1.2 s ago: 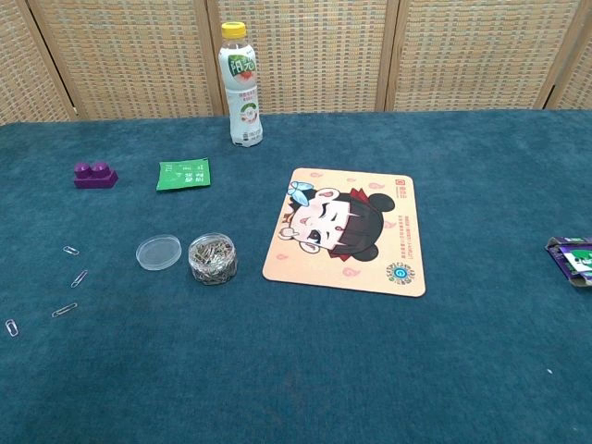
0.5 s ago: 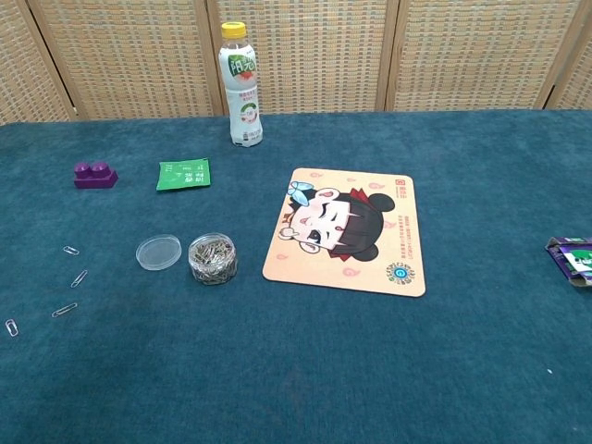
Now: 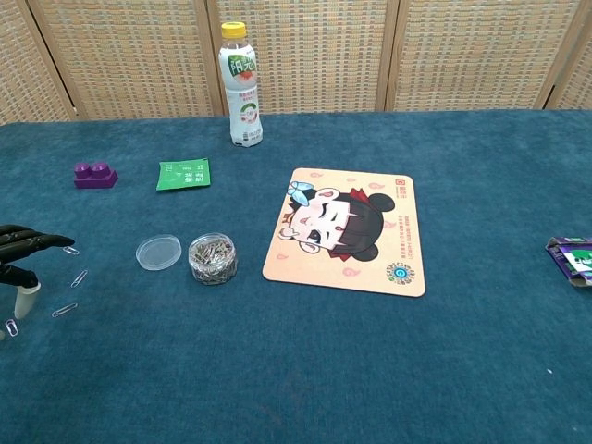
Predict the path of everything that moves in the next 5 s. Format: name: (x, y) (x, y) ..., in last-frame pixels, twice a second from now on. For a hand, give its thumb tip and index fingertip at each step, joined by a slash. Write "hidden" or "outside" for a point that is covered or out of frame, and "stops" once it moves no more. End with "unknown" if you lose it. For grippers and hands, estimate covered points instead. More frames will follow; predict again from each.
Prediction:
silver paper clip: (12, 327) (12, 328) (12, 329) (12, 329) (18, 315) (50, 241) (150, 226) (190, 236) (203, 243) (206, 248) (206, 248)
five-fingered robot hand: (2, 334)/(18, 316) (4, 332)/(16, 319) (1, 336)/(13, 323) (4, 333)/(12, 325) (14, 315)/(16, 311) (46, 241)/(49, 238) (144, 227)/(146, 222) (183, 236)/(185, 232) (189, 233)/(216, 190) (127, 230)/(157, 187) (69, 244)/(84, 224)

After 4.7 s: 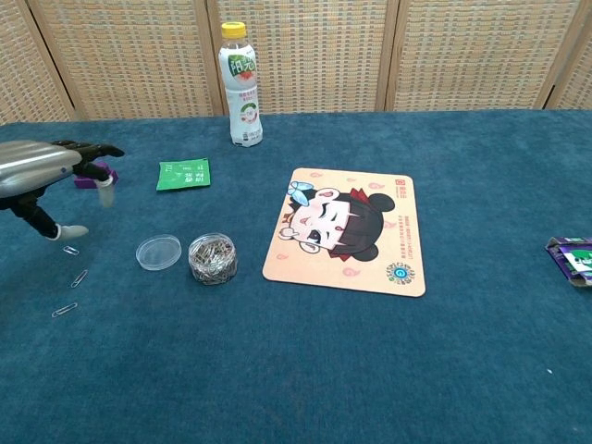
silver paper clip: (71, 251) (71, 251) (71, 251) (72, 251) (70, 252) (78, 235) (128, 213) (188, 223) (197, 230) (206, 240) (210, 247)
five-fingered robot hand: (86, 230)/(107, 204) (58, 253)/(68, 237) (62, 251)/(69, 238) (68, 254)/(75, 244) (70, 255)/(73, 249) (81, 238)/(81, 234) (133, 216)/(132, 212) (193, 227)/(192, 223) (201, 238)/(210, 225) (190, 240)/(221, 191) outside

